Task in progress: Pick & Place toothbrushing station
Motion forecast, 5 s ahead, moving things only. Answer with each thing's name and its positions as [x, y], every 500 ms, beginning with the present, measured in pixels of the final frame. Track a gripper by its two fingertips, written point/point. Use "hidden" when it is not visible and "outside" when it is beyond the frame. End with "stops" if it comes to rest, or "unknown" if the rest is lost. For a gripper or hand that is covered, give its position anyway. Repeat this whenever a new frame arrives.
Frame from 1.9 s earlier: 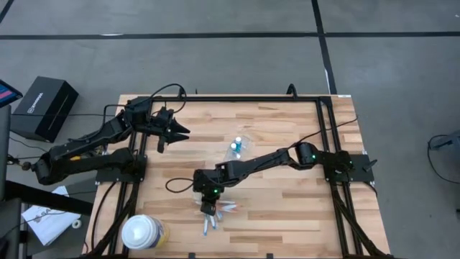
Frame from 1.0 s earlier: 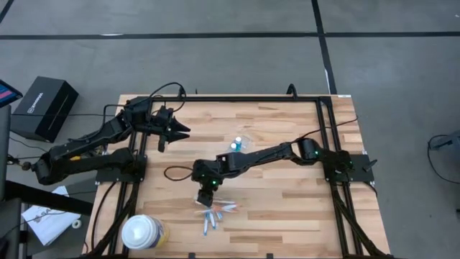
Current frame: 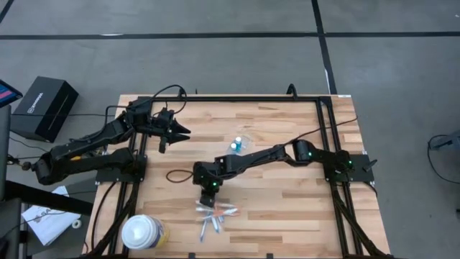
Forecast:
orange wrapped toothbrush: [215, 204] [198, 187] [185, 153] [195, 131] [218, 110] [224, 107] [230, 116] [245, 120] [245, 119] [238, 122] [239, 121]
robot's left gripper: [191, 132]/[190, 137] [192, 127]/[191, 132] [192, 124]/[191, 129] stops
robot's right gripper: [202, 201]/[202, 200] [186, 184]/[186, 184] [174, 147]/[174, 147] [189, 121]/[189, 121] [213, 96]/[213, 96] [222, 94]/[222, 94] [236, 101]/[236, 101] [247, 110]/[247, 110] [245, 110]/[245, 110] [238, 111]/[238, 111] [239, 106]/[239, 106]

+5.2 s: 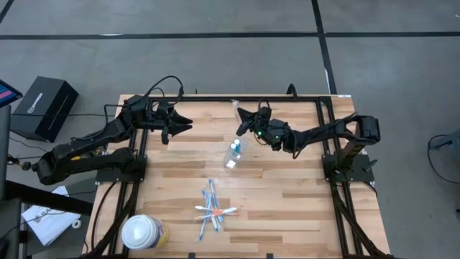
orange wrapped toothbrush: [239, 120] [243, 126] [244, 130] stops
robot's left gripper: [193, 122]/[192, 126] [194, 122]/[194, 126] [196, 122]/[195, 126] [196, 122]/[195, 126] [196, 121]/[195, 125] [182, 99]/[179, 105] [188, 146]/[186, 151] [189, 180]/[187, 186] [198, 199]/[196, 205] [200, 209]/[199, 217] [200, 215]/[199, 222]
robot's right gripper: [238, 108]/[238, 108] [243, 115]/[243, 115] [248, 121]/[248, 121] [243, 123]/[245, 123] [242, 119]/[245, 116] [229, 130]/[231, 124] [221, 141]/[224, 134] [235, 108]/[238, 100] [240, 117]/[241, 108] stops

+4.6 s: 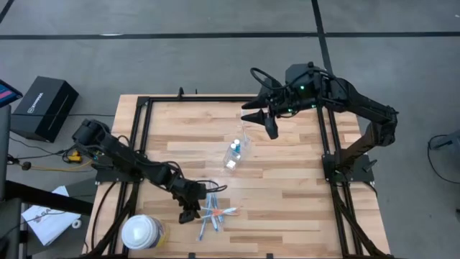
orange wrapped toothbrush: [217, 213] [217, 213] [217, 214] [217, 214] [218, 216] [217, 192] [214, 160] [210, 133] [211, 119] [214, 109] [214, 106]
robot's left gripper: [200, 211]/[199, 219] [199, 215]/[199, 222] [201, 217]/[202, 224] [201, 220]/[201, 223] [203, 227]/[203, 227] [209, 197]/[209, 197] [200, 151]/[200, 151] [198, 135]/[198, 135] [198, 120]/[198, 120] [204, 114]/[204, 114] [203, 113]/[203, 113]
robot's right gripper: [241, 119]/[242, 109] [242, 120]/[242, 110] [242, 121]/[242, 111] [242, 121]/[242, 111] [241, 119]/[241, 110] [241, 119]/[241, 109] [239, 122]/[239, 112] [225, 116]/[225, 106] [221, 123]/[221, 113] [214, 127]/[214, 118] [213, 119]/[214, 110]

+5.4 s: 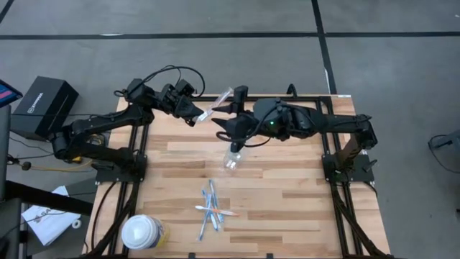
orange wrapped toothbrush: [214, 106] [214, 107] [214, 109] [214, 110] [215, 112] [224, 104] [246, 85] [263, 88] [275, 123] [280, 130] [261, 121]
robot's left gripper: [203, 113]/[203, 113] [203, 113]/[203, 113] [202, 113]/[202, 113] [202, 113]/[202, 113] [202, 113]/[202, 113] [205, 116]/[196, 113] [204, 113]/[198, 113] [209, 96]/[208, 100] stops
robot's right gripper: [213, 118]/[213, 109] [207, 121]/[207, 113] [207, 110]/[208, 102] [206, 114]/[206, 108] [206, 110]/[206, 109] [208, 110]/[208, 110] [226, 77]/[226, 76] [260, 77]/[260, 77] [273, 112]/[273, 112] [280, 120]/[280, 119] [258, 111]/[258, 111]

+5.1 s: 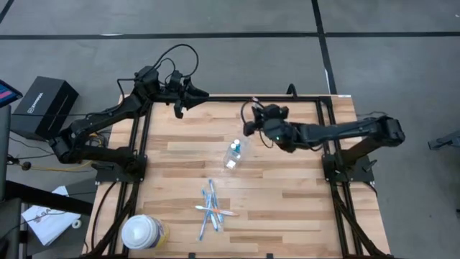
orange wrapped toothbrush: [257, 118] [250, 115] [252, 119] [252, 125] [250, 128] [248, 131] [249, 132] stops
robot's left gripper: [209, 95]/[208, 99] [208, 95]/[207, 100] [208, 93]/[207, 97] [208, 92]/[207, 97] [208, 92]/[207, 97] [208, 92]/[207, 97] [208, 92]/[207, 97] [208, 92]/[207, 97] [208, 92]/[207, 97] [207, 119]/[206, 122] [197, 173]/[195, 178]
robot's right gripper: [253, 108]/[253, 108] [246, 103]/[246, 103] [247, 108]/[248, 108] [250, 114]/[250, 114] [250, 120]/[250, 120] [245, 122]/[245, 122] [243, 125]/[246, 122] [245, 122]/[251, 115] [253, 116]/[259, 109] [253, 107]/[258, 99] [267, 85]/[274, 73]

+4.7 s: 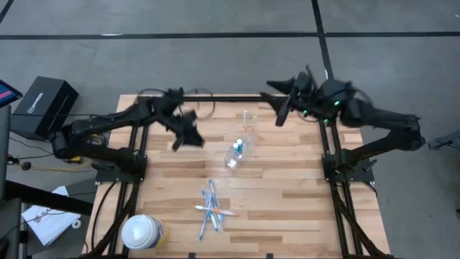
orange wrapped toothbrush: [216, 211] [216, 211] [216, 211] [216, 211] [216, 211] [216, 211] [217, 194] [215, 163] [227, 148] [234, 140] [235, 135]
robot's left gripper: [205, 143]/[204, 147] [194, 186]/[193, 193] [198, 198]/[198, 206] [200, 204]/[199, 212] [198, 203]/[198, 211] [201, 212]/[200, 219] [202, 198]/[202, 199] [196, 170]/[197, 170] [210, 157]/[210, 158] [220, 149]/[220, 150] [223, 147]/[223, 147]
robot's right gripper: [260, 94]/[266, 84] [262, 86]/[269, 74] [254, 96]/[260, 83] [254, 97]/[260, 84] [254, 98]/[259, 85] [254, 98]/[259, 85] [254, 99]/[259, 85] [244, 129]/[245, 117] [231, 144]/[229, 134] [228, 148]/[226, 138] [232, 140]/[231, 131]

